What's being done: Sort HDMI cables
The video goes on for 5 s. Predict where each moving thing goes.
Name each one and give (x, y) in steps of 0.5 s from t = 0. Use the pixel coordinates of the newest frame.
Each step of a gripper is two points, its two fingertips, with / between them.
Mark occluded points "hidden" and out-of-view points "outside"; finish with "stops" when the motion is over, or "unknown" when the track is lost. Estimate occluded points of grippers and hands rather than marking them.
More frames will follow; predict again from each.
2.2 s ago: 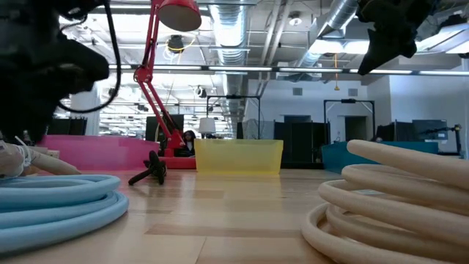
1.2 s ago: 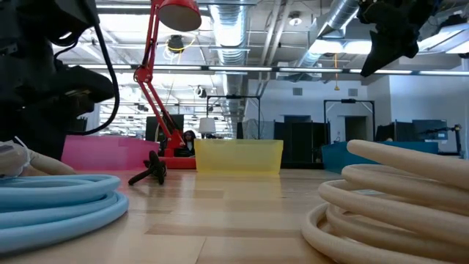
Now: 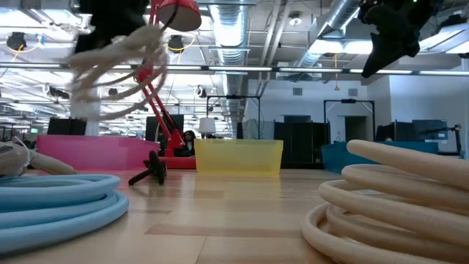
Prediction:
beige coiled cable: (117, 72) (173, 54) (210, 72) (226, 100) (231, 118) (232, 137) (233, 150) (234, 155) (234, 160) stops
robot's left gripper: (159, 44)/(159, 43) (203, 12)/(203, 11) (233, 50)/(233, 49) (245, 76)/(245, 75) (249, 107)/(249, 107) (249, 131)/(250, 131) (247, 130)/(252, 127) (254, 77)/(256, 75) (221, 36)/(221, 35) outside outside
robot's right gripper: (363, 76)/(363, 76) (363, 75)/(363, 75) (361, 74)/(361, 74) (361, 74)/(361, 74) (361, 74)/(361, 74) (361, 74)/(361, 74) (361, 74)/(361, 74) (361, 74)/(361, 74) (352, 68)/(352, 68) (341, 54)/(341, 54) (329, 25)/(329, 25)

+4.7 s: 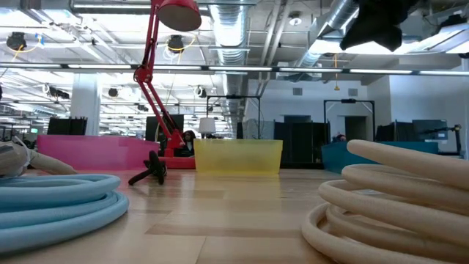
black coiled cable: (150, 169) (150, 169) (150, 169) (150, 169) (150, 169) (150, 169) (150, 169) (150, 169) (147, 168) (130, 147) (225, 102)
robot's right gripper: (341, 47)/(341, 47) (310, 19)/(310, 19) (240, 17)/(240, 17) (197, 56)/(197, 56) (165, 92)/(165, 92) (146, 123)/(171, 136) (146, 134)/(178, 149) (146, 144)/(173, 157) (136, 170)/(159, 181) (148, 157)/(149, 157) (239, 92)/(239, 92)

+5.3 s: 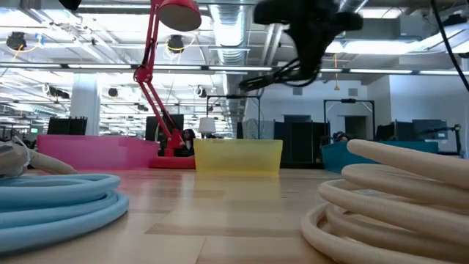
black coiled cable: (281, 76) (324, 74) (368, 109) hidden hidden hidden hidden hidden hidden hidden hidden
robot's right gripper: (305, 77)/(305, 77) (349, 73)/(349, 73) (389, 111)/(389, 111) (379, 127)/(379, 127) (382, 149)/(382, 149) (373, 147)/(377, 147) (356, 105)/(360, 107) (388, 92)/(391, 95) outside outside outside

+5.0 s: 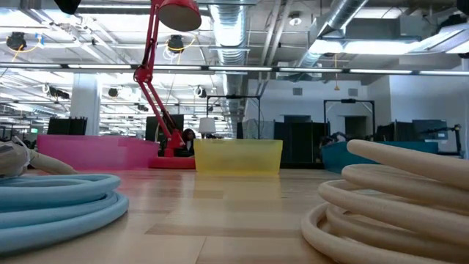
beige coiled cable: hidden hidden hidden hidden (453, 101) (396, 83) (301, 60) (246, 90) (234, 121) (235, 138) (237, 152)
robot's right gripper: outside outside outside outside outside (417, 97)/(417, 98) (300, 77)/(301, 77) (247, 94)/(248, 94) (248, 133)/(249, 133) (250, 134)/(251, 133) (241, 133)/(250, 133)

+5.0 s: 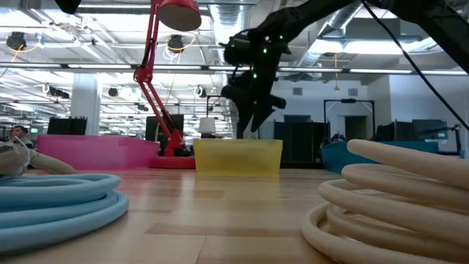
beige coiled cable: (399, 208) (399, 208) (399, 208) (399, 208) (399, 208) (399, 208) (399, 208) (399, 208) (397, 208) (403, 206) (357, 204)
robot's right gripper: (240, 132)/(250, 132) (248, 74)/(252, 81) (280, 7)/(280, 14) (355, 38)/(355, 42) (400, 22)/(402, 35) outside outside outside outside outside outside

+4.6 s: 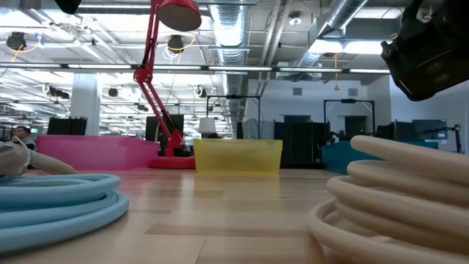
beige coiled cable: (404, 205) (350, 204) (265, 121) (230, 88) (230, 90) (230, 97) (233, 125) (235, 141) stops
robot's left gripper: outside outside outside outside outside outside outside outside outside outside (120, 2)/(119, 2)
robot's right gripper: outside (455, 208)/(458, 209) (310, 122)/(312, 123) (242, 72)/(244, 73) (250, 89)/(252, 89) (248, 101)/(249, 101) (249, 137)/(251, 138) (258, 146)/(260, 146) (253, 131)/(259, 132) (258, 78)/(266, 83) (271, 22)/(275, 30)

